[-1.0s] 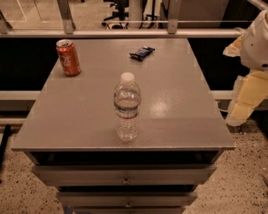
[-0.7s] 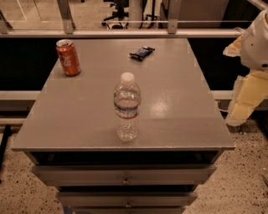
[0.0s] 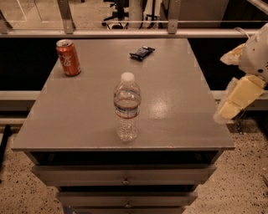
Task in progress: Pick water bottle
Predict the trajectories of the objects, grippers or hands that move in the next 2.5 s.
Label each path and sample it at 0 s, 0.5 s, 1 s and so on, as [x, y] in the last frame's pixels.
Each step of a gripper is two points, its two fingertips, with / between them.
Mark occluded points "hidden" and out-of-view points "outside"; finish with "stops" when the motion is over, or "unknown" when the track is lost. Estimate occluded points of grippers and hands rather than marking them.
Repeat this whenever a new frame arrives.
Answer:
robot gripper: [218, 120]/[222, 59] [189, 121]/[196, 62] [159, 122]/[170, 64] [136, 122]/[148, 69] [124, 122]/[135, 81] [112, 122]/[122, 92]

